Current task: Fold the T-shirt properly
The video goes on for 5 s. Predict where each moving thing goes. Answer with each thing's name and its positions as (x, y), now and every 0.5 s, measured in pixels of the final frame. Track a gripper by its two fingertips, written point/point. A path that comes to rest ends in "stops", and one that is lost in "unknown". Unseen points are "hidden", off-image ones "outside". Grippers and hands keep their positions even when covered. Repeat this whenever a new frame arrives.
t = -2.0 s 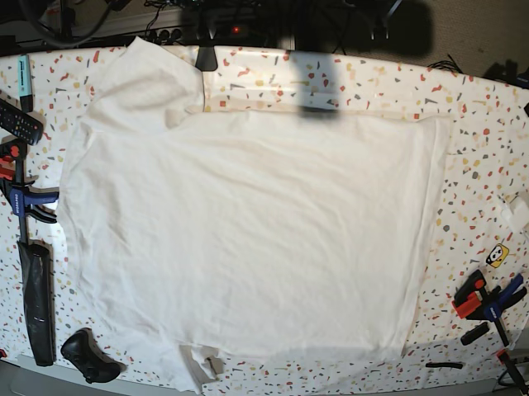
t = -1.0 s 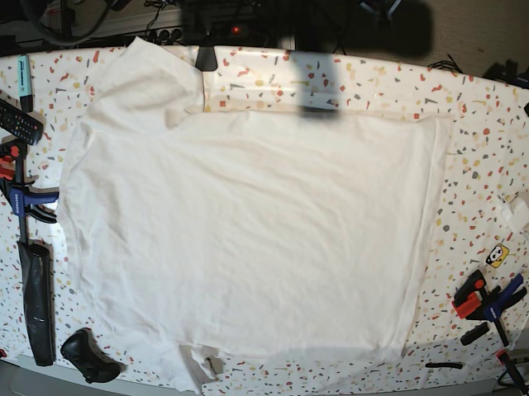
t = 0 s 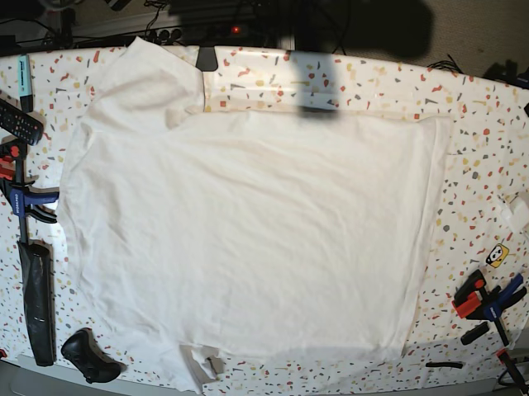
robot's left gripper: outside outside (427, 2)/(427, 2) (427, 4)/(427, 4) (431, 17)/(430, 17) (436, 69)/(436, 69) (456, 86)/(436, 85) (457, 80)/(436, 79) (457, 80)/(437, 78) (457, 80)/(437, 78) (452, 86)/(441, 86)
robot's right gripper: outside outside outside outside (134, 46)/(134, 46) (147, 56)/(147, 57) (147, 57)/(142, 60) (142, 58)/(129, 64) (111, 66)/(100, 66) (128, 75)/(118, 73) (147, 82)/(137, 82)

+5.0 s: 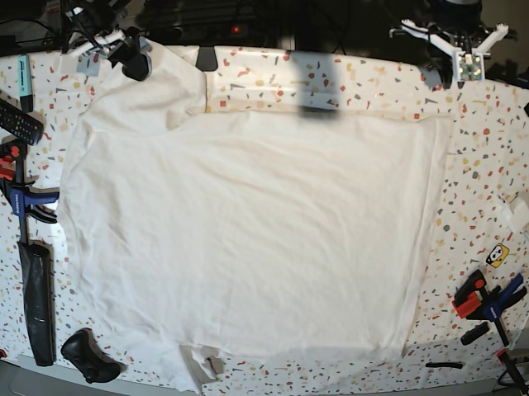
robot's left gripper: (452, 86)/(441, 86) (443, 137)/(424, 137) (458, 130)/(442, 134) (433, 127)/(419, 130) (424, 130)/(410, 134) (440, 136)/(440, 136) (467, 156)/(448, 161) (451, 150)/(432, 156) (451, 142)/(432, 147) (429, 137)/(412, 143) (423, 143)/(421, 144)

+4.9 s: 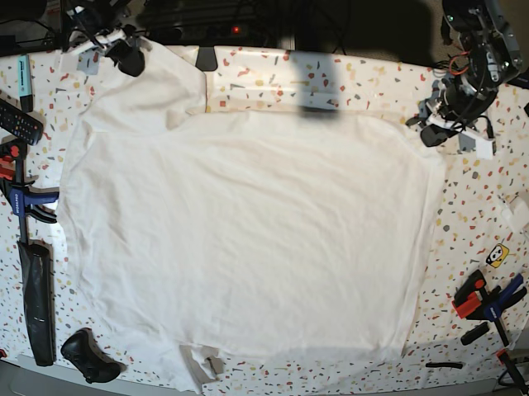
white T-shirt: (238, 224) (239, 224) (242, 214) (243, 210) (244, 205) (244, 213) (244, 224) (244, 235) (246, 243) (243, 251) (241, 257)
robot's left gripper: (423, 143)/(421, 144) (422, 139)/(420, 140) (435, 124)/(433, 124) (440, 129)/(437, 129) (443, 112)/(440, 112) (451, 122)/(449, 123) (457, 143)/(454, 144) (449, 171)/(447, 172) (450, 194)/(447, 194) (435, 225)/(432, 226) (424, 257)/(422, 258)
robot's right gripper: (144, 82)/(140, 81) (118, 88)/(118, 88) (103, 77)/(103, 77) (88, 99)/(87, 99) (62, 91)/(61, 91) (65, 98)/(65, 98) (68, 141)/(67, 141) (87, 169)/(86, 169) (98, 203)/(97, 203) (81, 229)/(81, 229) (77, 246)/(77, 246)

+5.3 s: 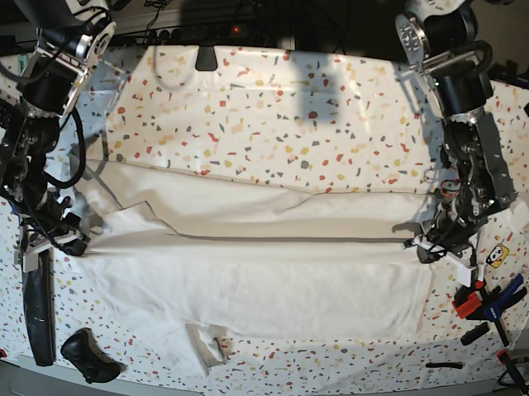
robot's left gripper: (423, 257)/(420, 257) (430, 255)/(415, 259) (444, 236)/(427, 240) (453, 226)/(434, 230) (429, 216)/(413, 223) stops
robot's right gripper: (77, 263)/(76, 263) (78, 269)/(64, 263) (69, 266)/(55, 260) (77, 252)/(64, 247) (77, 255)/(64, 249) (43, 217)/(34, 211) (80, 189)/(71, 182) (70, 181)/(60, 175) (55, 185)/(47, 177) (66, 183)/(59, 175) (83, 195)/(75, 187)

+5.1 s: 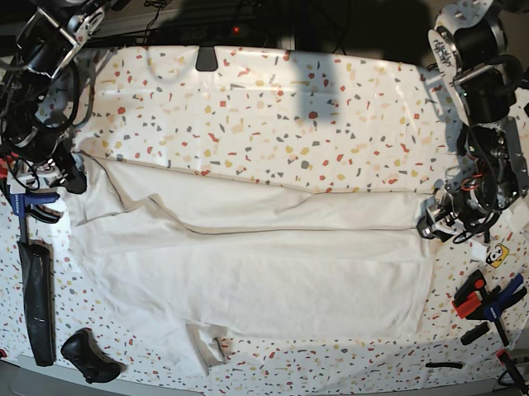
white T-shirt: (240, 260) (238, 256) (238, 251) (246, 232) (258, 206) (264, 185) (265, 173) (266, 170) stops
robot's left gripper: (426, 215)/(410, 222) (417, 215)/(415, 216) (421, 210)/(419, 210) (432, 181)/(431, 182) (447, 152)/(445, 152) (463, 134)/(462, 134) (480, 135)/(479, 135) (479, 137)/(478, 137) (492, 144)/(477, 143) (503, 199)/(488, 199) (502, 227)/(487, 228)
robot's right gripper: (85, 197)/(78, 189) (86, 191)/(85, 190) (83, 184)/(82, 183) (82, 160)/(81, 160) (95, 140)/(94, 139) (94, 121)/(93, 121) (88, 106)/(87, 106) (86, 103)/(85, 103) (89, 108)/(81, 107) (83, 161)/(75, 160) (115, 211)/(104, 211)

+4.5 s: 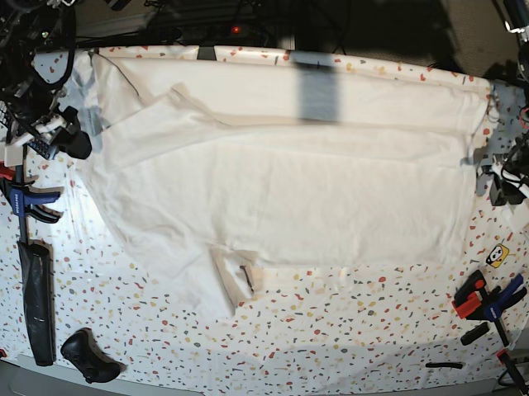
robot's left gripper: (503, 199)/(488, 199) (502, 227)/(487, 228) (486, 206)/(472, 208) (486, 214)/(471, 216) (485, 213)/(471, 216) (485, 213)/(471, 216) (482, 215)/(468, 217) (461, 237)/(441, 236) (444, 257)/(425, 259) (443, 256)/(425, 257) (416, 252)/(414, 252)
robot's right gripper: (83, 161)/(75, 160) (115, 211)/(104, 211) (121, 271)/(109, 271) (127, 277)/(107, 274) (145, 259)/(125, 256) (147, 252)/(140, 251) (116, 251)/(114, 250) (117, 258)/(115, 257) (117, 257)/(115, 257) (117, 257)/(116, 256) (118, 265)/(116, 264)

